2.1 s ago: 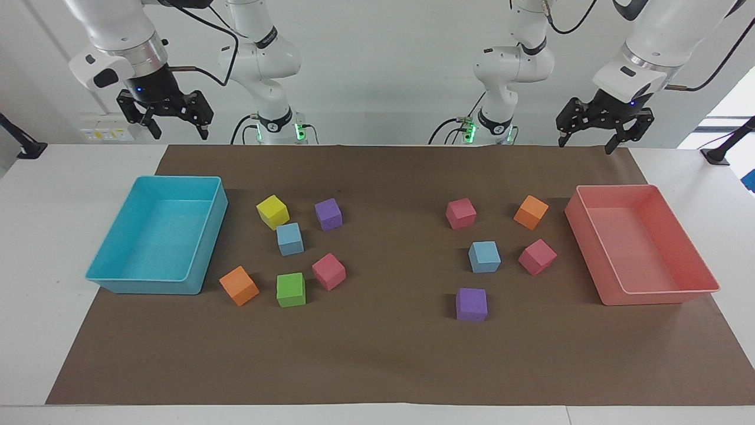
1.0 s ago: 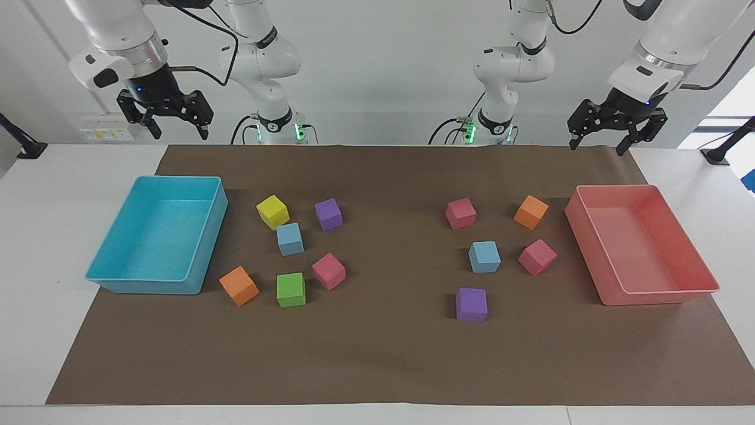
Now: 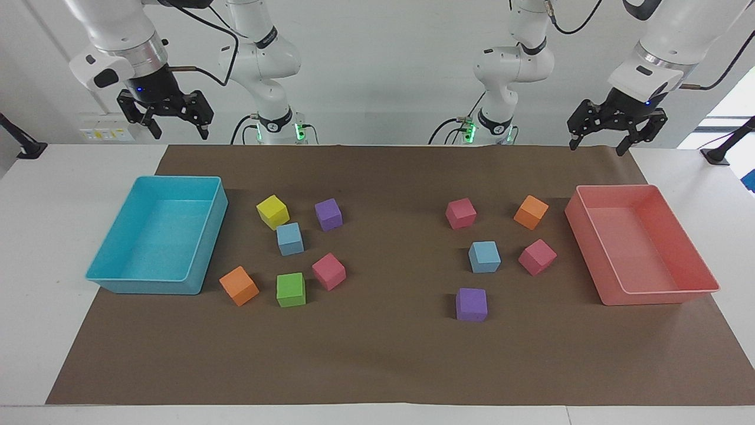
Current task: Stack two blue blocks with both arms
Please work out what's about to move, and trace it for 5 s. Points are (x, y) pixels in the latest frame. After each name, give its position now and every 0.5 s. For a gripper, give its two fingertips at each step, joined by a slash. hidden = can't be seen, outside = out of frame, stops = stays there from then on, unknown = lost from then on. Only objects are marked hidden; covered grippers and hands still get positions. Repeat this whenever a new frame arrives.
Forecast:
robot's right gripper: (160, 135)/(203, 136) (159, 135)/(202, 136) (160, 139)/(204, 140) (193, 163)/(237, 160) (226, 190)/(266, 184) (253, 219)/(289, 211) (264, 230)/(297, 224) (273, 241)/(304, 235) (272, 238)/(303, 233) (279, 238)/(298, 235) (274, 234)/(294, 232)

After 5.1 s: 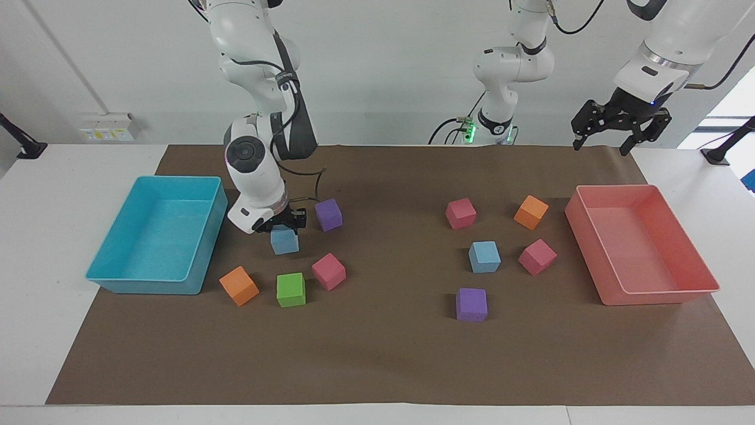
light blue block: (284, 238) (293, 233) (332, 232) (388, 242) (399, 243) stops
robot's left gripper: (579, 147)/(623, 152) (579, 147)/(623, 152) (579, 147)/(623, 152) (579, 147)/(622, 152) (579, 147)/(622, 152) (578, 147)/(622, 152) (575, 147)/(619, 152) (577, 156)/(621, 161) (570, 177)/(613, 181) (526, 201)/(566, 206) (503, 220)/(541, 225)
robot's right gripper: (273, 231)/(293, 230) (297, 226)/(318, 226) (344, 230)/(364, 230) (378, 238)/(397, 239) (387, 241)/(406, 241) (388, 241)/(405, 240) (387, 241)/(404, 240) (387, 239)/(405, 239) (380, 238)/(411, 238) (356, 232)/(391, 233) (280, 218)/(318, 224)

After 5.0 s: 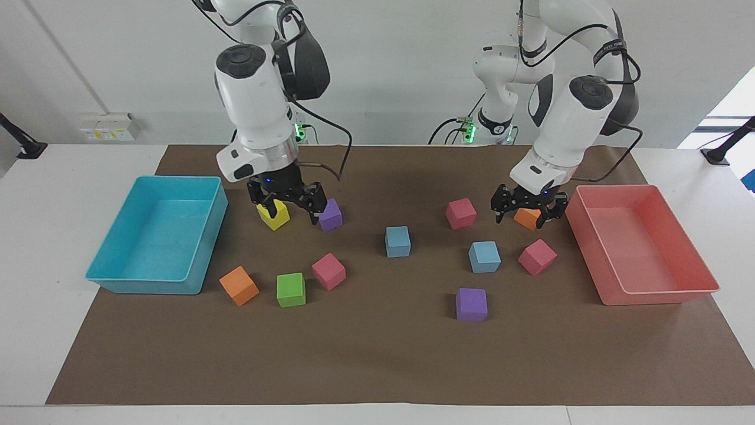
light blue block: (485, 256) (485, 256) (485, 256) (485, 256) (485, 256) (485, 256) (484, 256) (487, 254) (485, 241) (463, 231) (419, 223)
robot's left gripper: (501, 221)/(538, 226) (481, 239)/(515, 243) (477, 247)/(510, 251) (474, 251)/(507, 254) (470, 256)/(501, 257) (469, 257)/(499, 257) (474, 258)/(493, 258) (477, 255)/(497, 255) (474, 240)/(495, 241) (440, 224)/(462, 226) (406, 221)/(428, 223)
robot's right gripper: (274, 215)/(312, 221) (201, 171)/(240, 177) (177, 154)/(216, 159) (175, 148)/(214, 153) (167, 139)/(208, 145) stops

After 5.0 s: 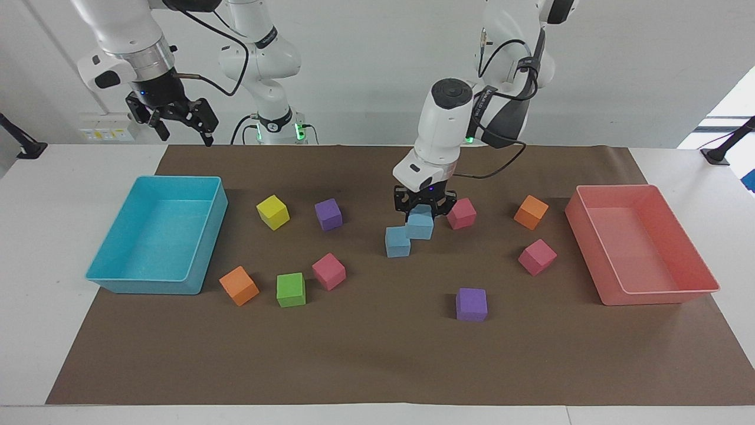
light blue block: (420, 223) (403, 222) (395, 223) stops
robot's left gripper: (409, 221)/(430, 223) (391, 221)/(412, 222) (384, 223)/(403, 223) (386, 225)/(406, 225) (386, 227)/(406, 227) (388, 228)/(407, 228) (388, 228)/(407, 228) (385, 227)/(410, 227) (382, 224)/(415, 224) (425, 195)/(461, 196) (474, 183)/(513, 187)

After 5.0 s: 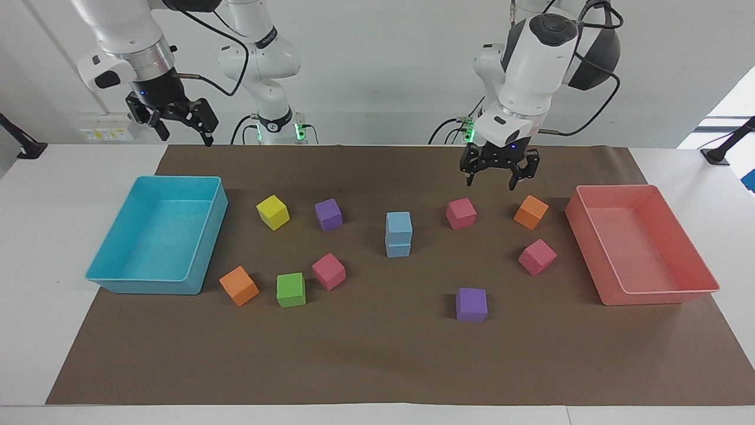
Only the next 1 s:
robot's left gripper: (470, 184)/(509, 188) (531, 156)/(574, 162) (557, 145)/(600, 150)

